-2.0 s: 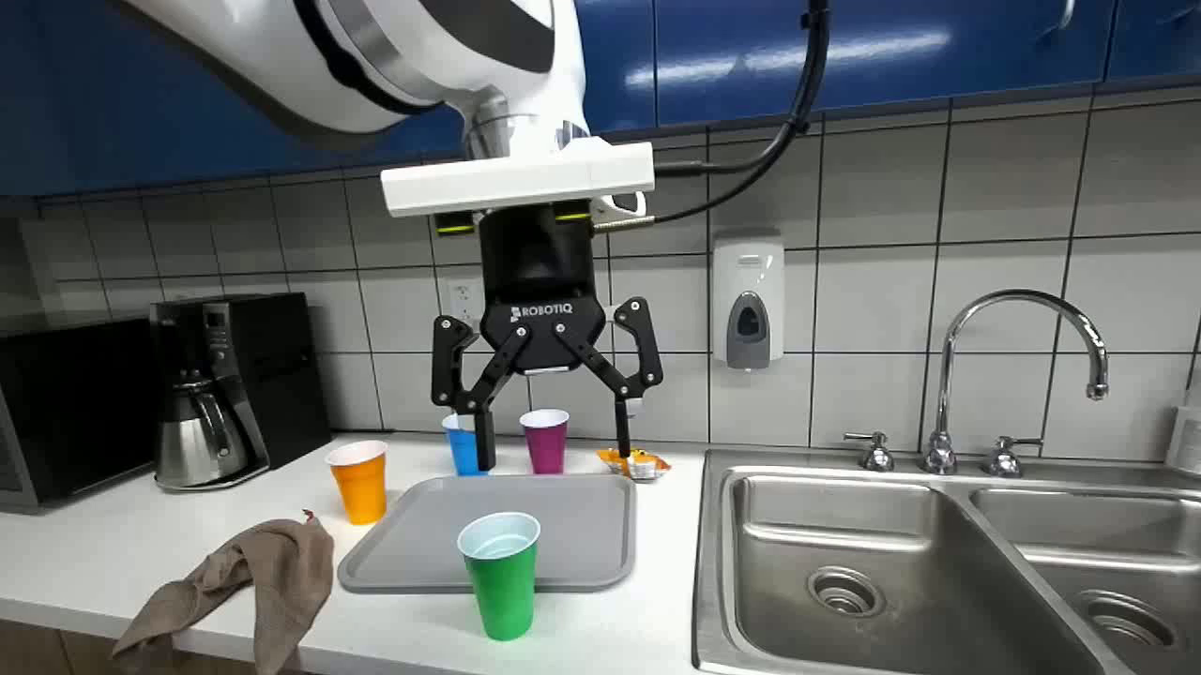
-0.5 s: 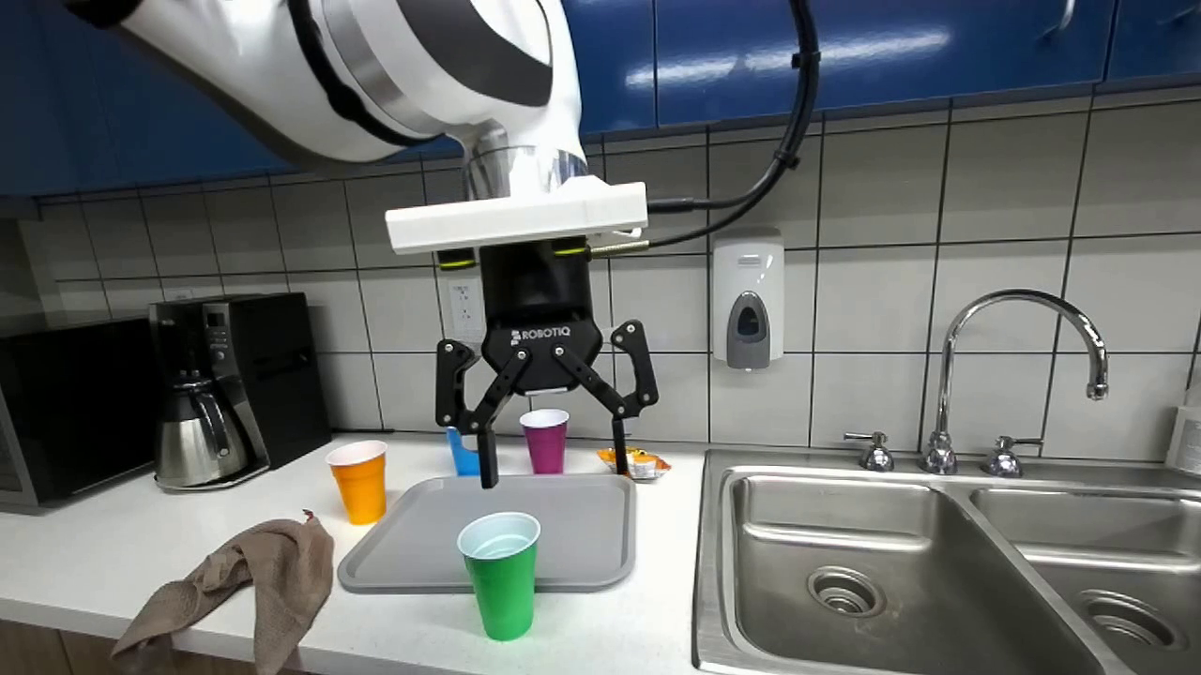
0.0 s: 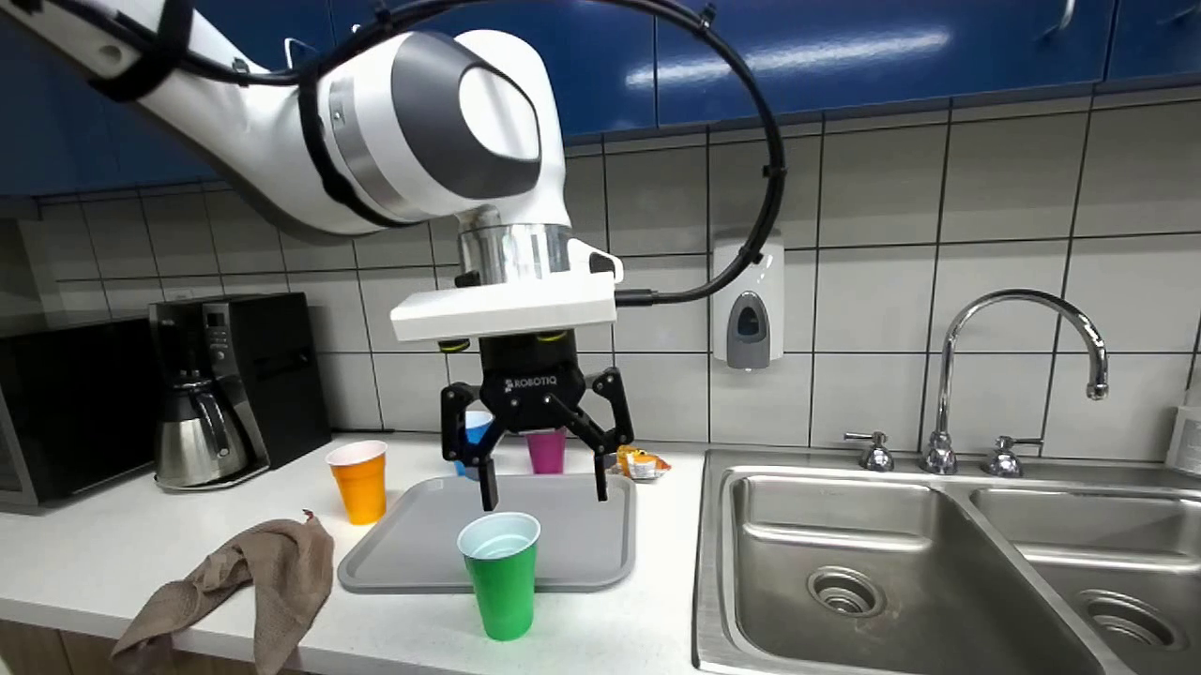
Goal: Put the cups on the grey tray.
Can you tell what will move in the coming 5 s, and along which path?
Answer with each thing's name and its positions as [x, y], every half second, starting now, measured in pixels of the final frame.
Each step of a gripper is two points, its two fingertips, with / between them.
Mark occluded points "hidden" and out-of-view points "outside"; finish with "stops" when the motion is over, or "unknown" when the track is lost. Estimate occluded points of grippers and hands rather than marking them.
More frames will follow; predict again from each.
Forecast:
green plastic cup: [501, 574] [501, 574] [501, 574] [501, 574] [501, 574] [503, 577] [505, 579] [507, 582] [499, 571] [492, 529] [504, 499]
gripper: [601, 496]/[498, 509] [587, 511]/[498, 520] [582, 522]/[500, 525] [581, 532]/[504, 532] [578, 547]/[504, 545] [573, 558]/[509, 555] [554, 567]/[531, 566] [542, 557]/[538, 557] [529, 550]/[525, 549] [524, 500]/[520, 499] [536, 473]/[533, 472]

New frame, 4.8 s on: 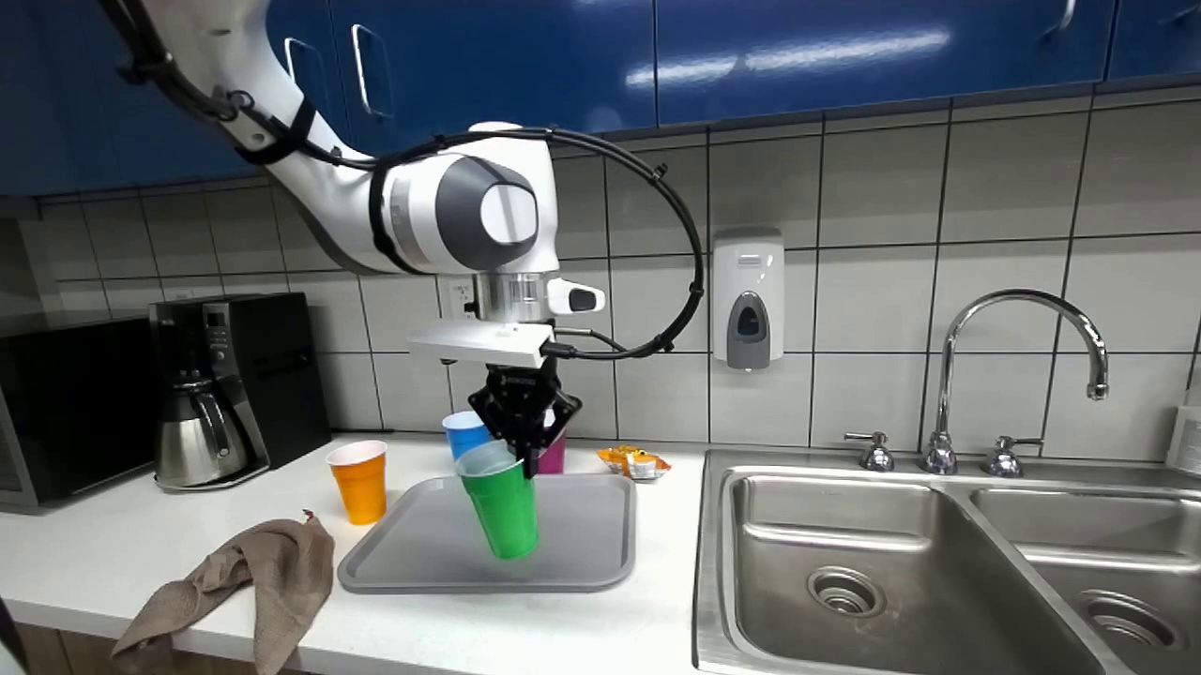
green plastic cup: [499, 499] [512, 501] [524, 514] [529, 517] [533, 519] stops
gripper: [532, 476]/[528, 476] [542, 480]/[538, 479] [551, 496]/[547, 495] [556, 500]/[552, 499] [560, 502]/[549, 499] [573, 504]/[532, 489] [578, 476]/[519, 463] [579, 471]/[517, 464] [579, 472]/[517, 465] [579, 470]/[517, 462] [559, 465]/[502, 458]

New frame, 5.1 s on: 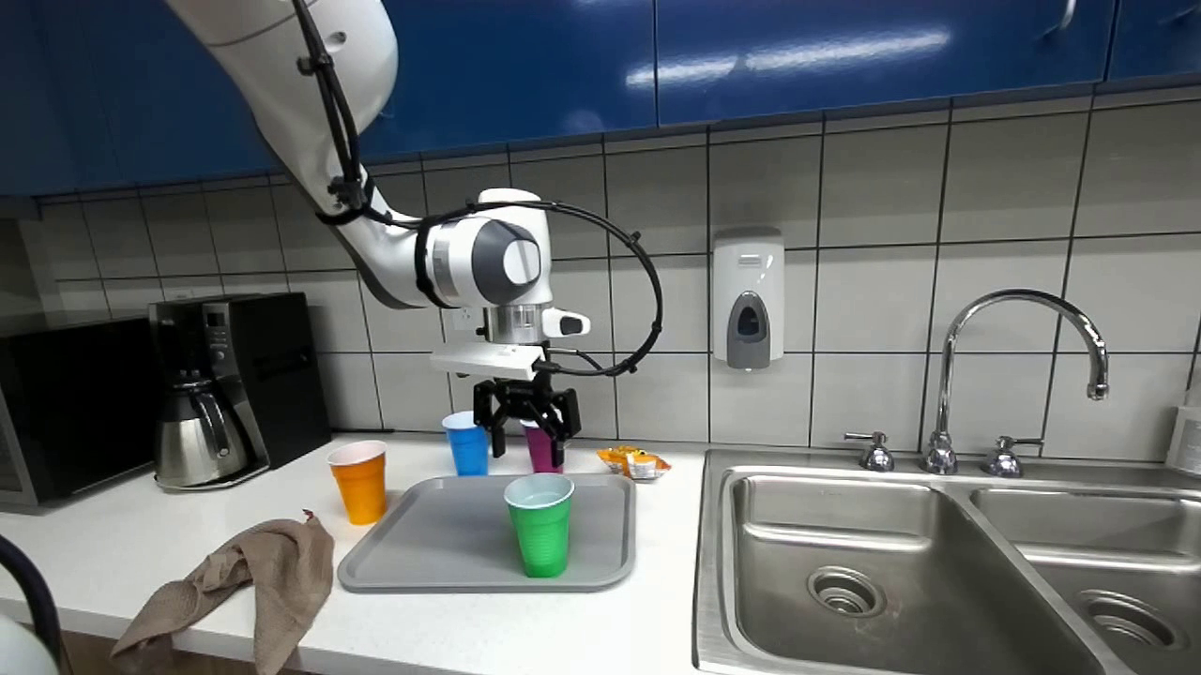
gripper: [558, 465]/[502, 458] [570, 452]/[520, 445] [580, 447]/[537, 436] [586, 433]/[547, 420] [584, 433]/[548, 419] [579, 436]/[544, 421] [580, 440]/[546, 426] [572, 445]/[557, 438] [567, 442]/[566, 441] [567, 436]/[566, 436] [565, 416]/[564, 416]

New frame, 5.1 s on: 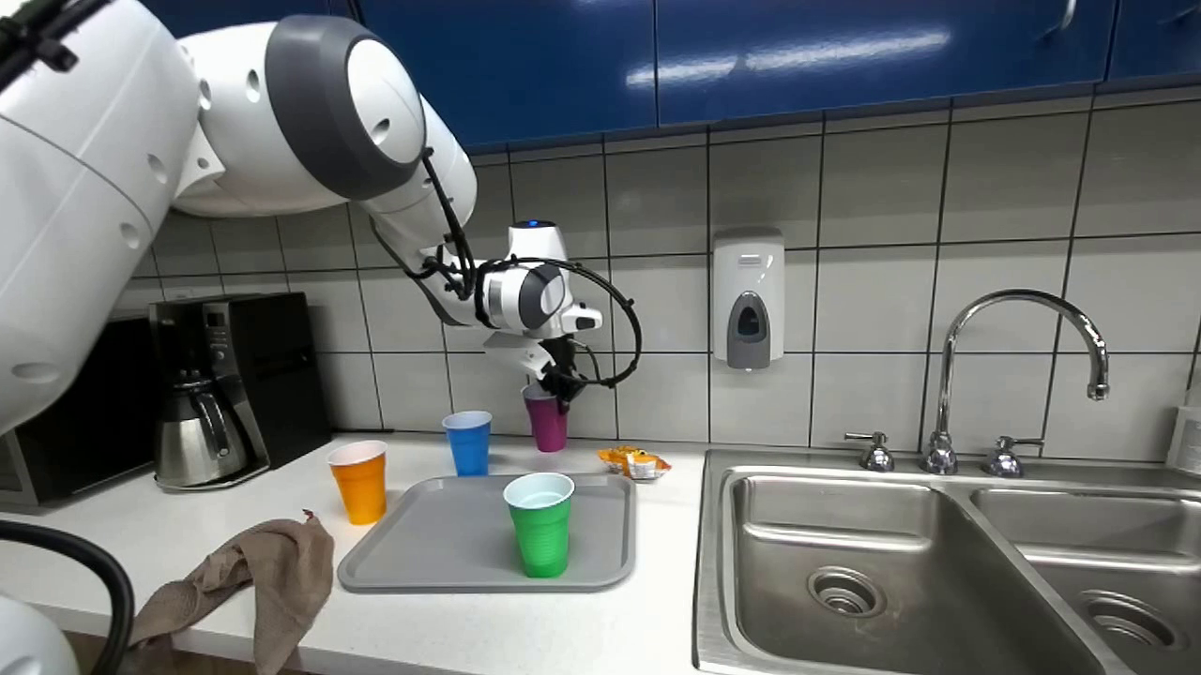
purple plastic cup: [546, 416] [543, 430] [537, 451] [538, 466] stops
gripper: [565, 413]/[564, 412] [564, 424]/[563, 424] [560, 446]/[559, 445] [558, 464]/[555, 463] [573, 459]/[547, 450] [578, 431]/[536, 418] [559, 426]/[515, 415] [519, 425]/[475, 415] [482, 435]/[437, 425] [456, 445]/[411, 434] [432, 445]/[387, 434]

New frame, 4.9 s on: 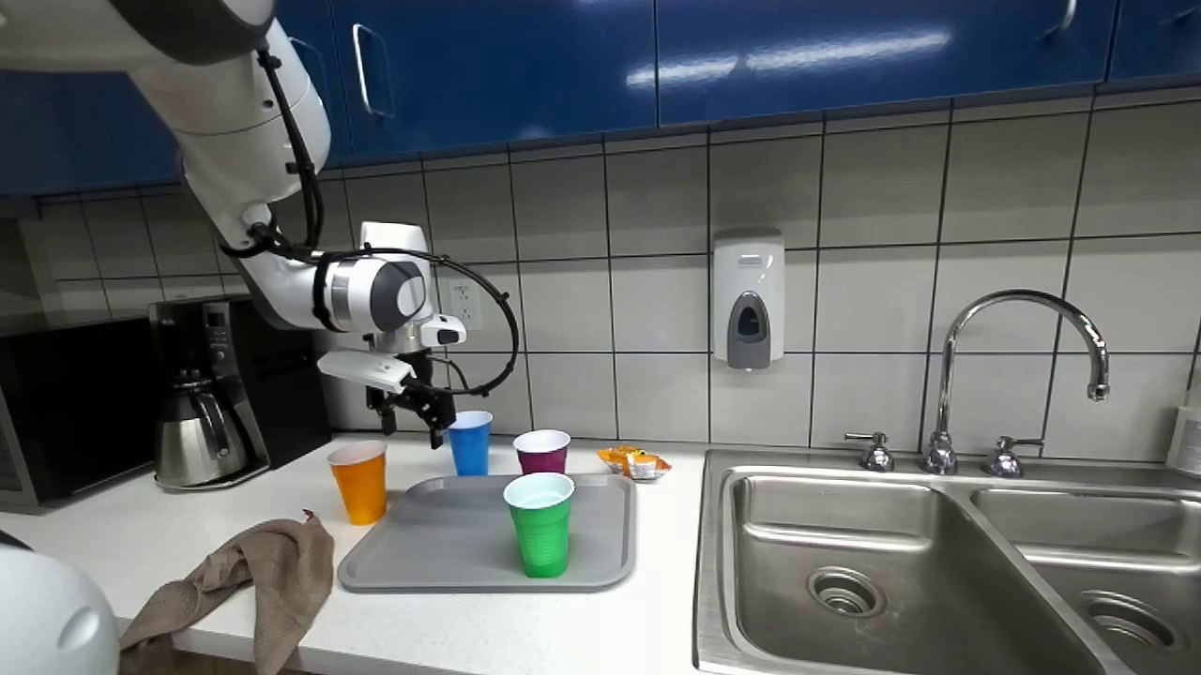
orange plastic cup: [358, 482] [358, 482] [358, 482] [358, 482] [358, 482] [358, 482] [354, 482] [346, 461] [364, 451] [388, 455] [405, 478]
gripper: [438, 445]/[393, 434] [414, 447]/[367, 438] [395, 457]/[346, 450] [397, 463]/[348, 459] [400, 474]/[353, 471] [390, 471]/[367, 469] [379, 469]/[378, 469] [368, 452]/[367, 452] [390, 430]/[389, 430] [413, 441]/[411, 441] [435, 467]/[433, 467]

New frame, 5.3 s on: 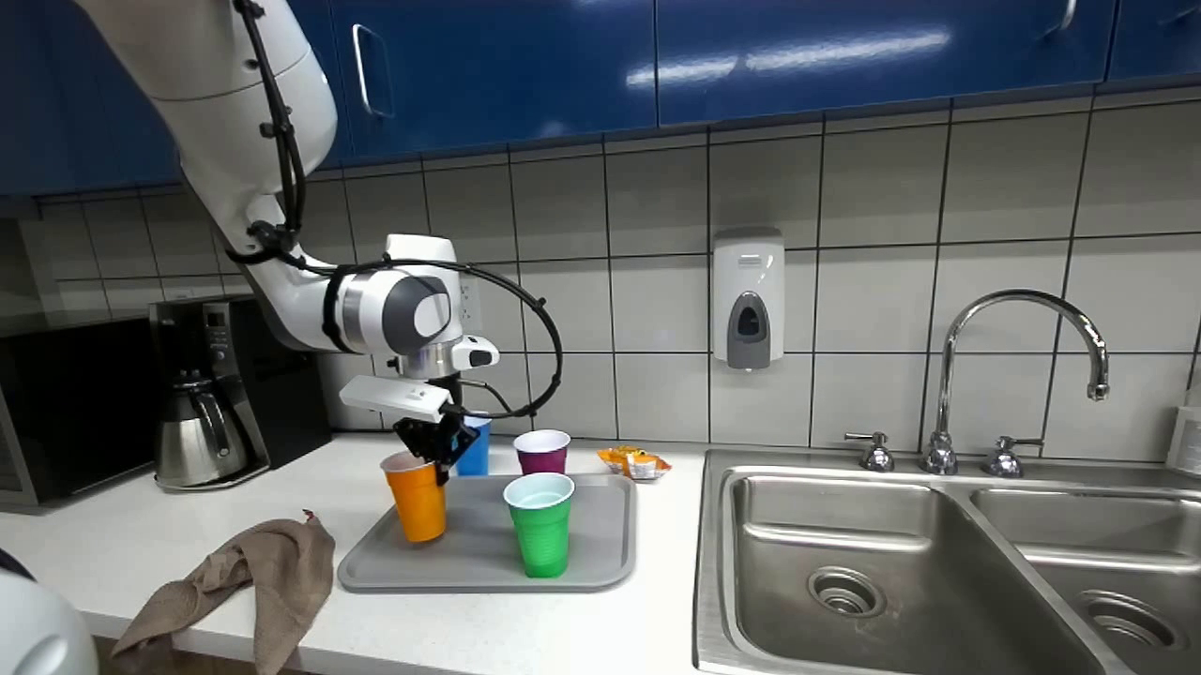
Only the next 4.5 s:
gripper: [442, 482]/[441, 482] [448, 499]/[431, 496] [465, 493]/[418, 487] [472, 470]/[418, 464] [476, 439]/[425, 433] [487, 429]/[438, 423] [502, 430]/[458, 423] [504, 426]/[462, 420] [506, 423]/[466, 416] [510, 429]/[471, 422]

